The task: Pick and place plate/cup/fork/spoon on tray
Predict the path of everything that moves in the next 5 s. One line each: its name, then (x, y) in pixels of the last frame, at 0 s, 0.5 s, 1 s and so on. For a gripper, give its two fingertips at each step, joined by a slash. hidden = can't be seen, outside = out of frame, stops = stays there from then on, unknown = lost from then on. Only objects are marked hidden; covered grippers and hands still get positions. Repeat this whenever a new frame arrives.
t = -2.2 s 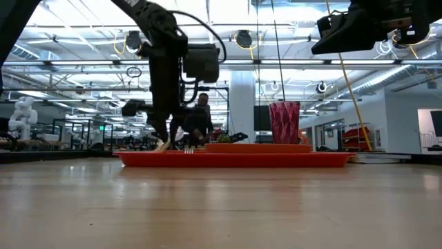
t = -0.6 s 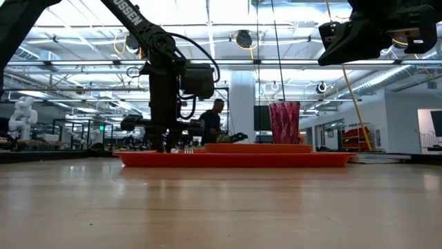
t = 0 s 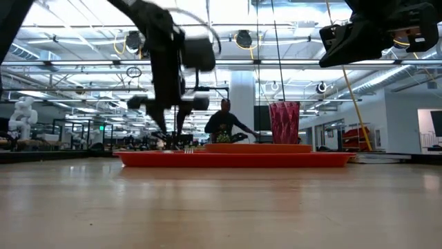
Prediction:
robot's left gripper: (166, 136)/(179, 137) (196, 51)/(206, 50) (197, 70)/(200, 71) (183, 69)/(183, 69) (141, 70)/(140, 70) (128, 80)/(128, 80) (130, 64)/(130, 64) (130, 63)/(130, 62) stops
robot's right gripper: (322, 61)/(322, 61) (309, 36)/(309, 36) (298, 35)/(298, 35) (300, 51)/(300, 51) (314, 64)/(314, 64) (328, 64)/(328, 64) (338, 58)/(338, 58) (345, 61)/(345, 61) (355, 57)/(355, 57) (352, 67)/(352, 67) (350, 48)/(350, 48)

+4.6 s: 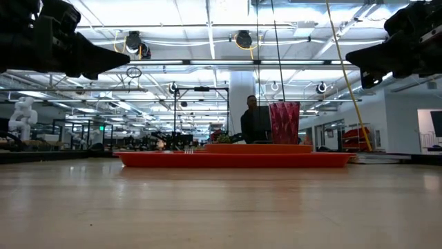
robot's left gripper: (130, 57)/(130, 57) (136, 64)/(136, 64) (134, 77)/(134, 77) (126, 68)/(126, 68) (108, 53)/(108, 53) (103, 55)/(101, 55) stops
robot's right gripper: (352, 64)/(352, 64) (350, 48)/(350, 48) stops

